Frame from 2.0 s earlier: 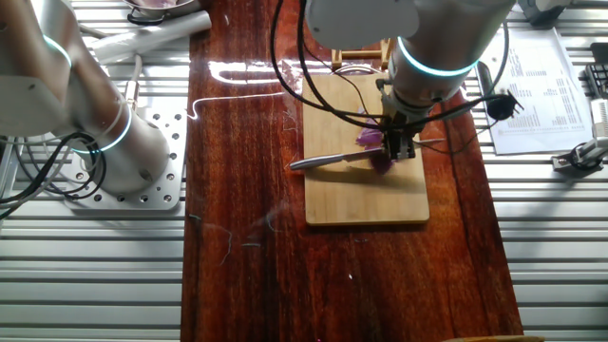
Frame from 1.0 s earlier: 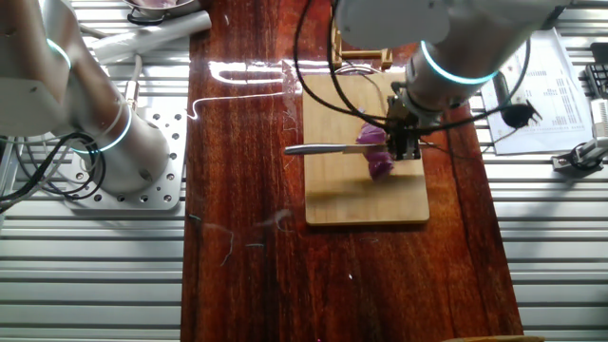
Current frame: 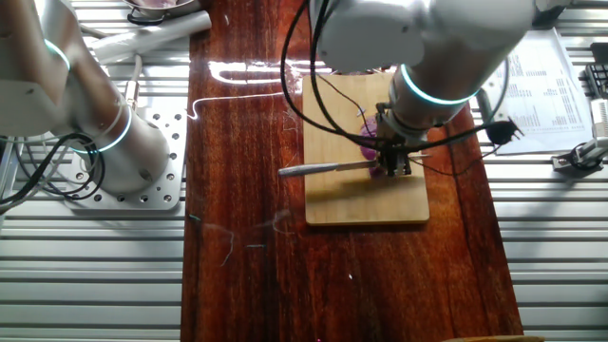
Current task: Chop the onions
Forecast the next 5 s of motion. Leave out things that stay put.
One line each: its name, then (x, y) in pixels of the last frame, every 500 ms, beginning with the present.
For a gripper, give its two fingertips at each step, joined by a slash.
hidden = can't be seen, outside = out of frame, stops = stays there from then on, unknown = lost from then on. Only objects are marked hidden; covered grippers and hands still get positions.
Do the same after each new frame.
silver kitchen knife: (353, 166) (355, 168) (357, 161) (357, 147) (354, 148) (352, 150) (354, 144) (361, 137) (362, 129) (359, 128) (357, 133)
gripper: (381, 164)/(381, 164) (382, 168)/(382, 168) (388, 159)/(388, 159) (386, 144)/(386, 144) (379, 147)/(379, 147) (376, 152)/(376, 152) (377, 142)/(377, 143) (391, 137)/(391, 137) (386, 127)/(386, 127) (385, 129)/(385, 129) (380, 133)/(380, 134)

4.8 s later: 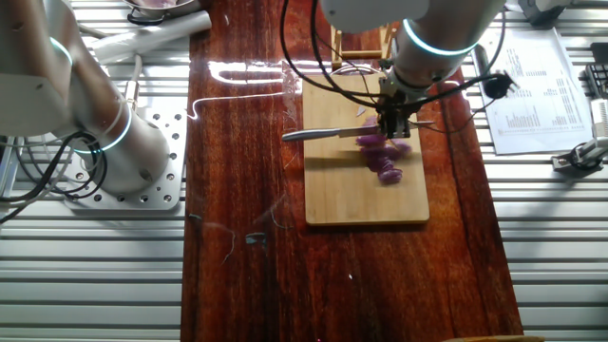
silver kitchen knife: (358, 131) (354, 135) (349, 135) (348, 127) (347, 119) (348, 122) (347, 123) (344, 123) (345, 127) (348, 130) (359, 141)
gripper: (382, 132)/(382, 132) (376, 136)/(376, 136) (374, 138)/(374, 138) (376, 128)/(376, 128) (376, 121)/(376, 121) (373, 124)/(373, 124) (372, 124)/(372, 124) (367, 127)/(367, 127) (368, 129)/(368, 129) (375, 131)/(375, 131) (389, 144)/(389, 144)

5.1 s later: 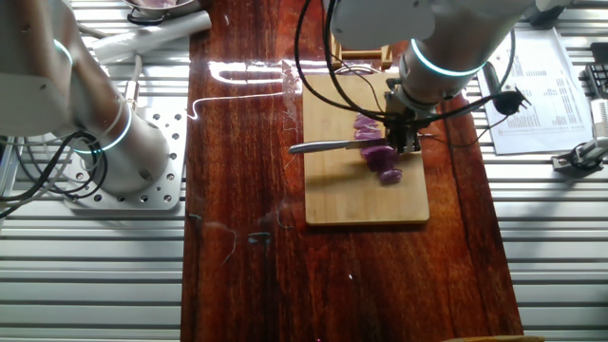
silver kitchen knife: (362, 143) (362, 143) (363, 143) (363, 144) (362, 147) (358, 143) (347, 141) (343, 141) (345, 138) stops
gripper: (390, 144)/(390, 144) (387, 146)/(387, 146) (389, 143)/(389, 143) (389, 143)/(389, 143) (387, 149)/(387, 149) (386, 141)/(386, 142) (370, 140)/(370, 140) (366, 143)/(366, 143) (373, 134)/(373, 134) stops

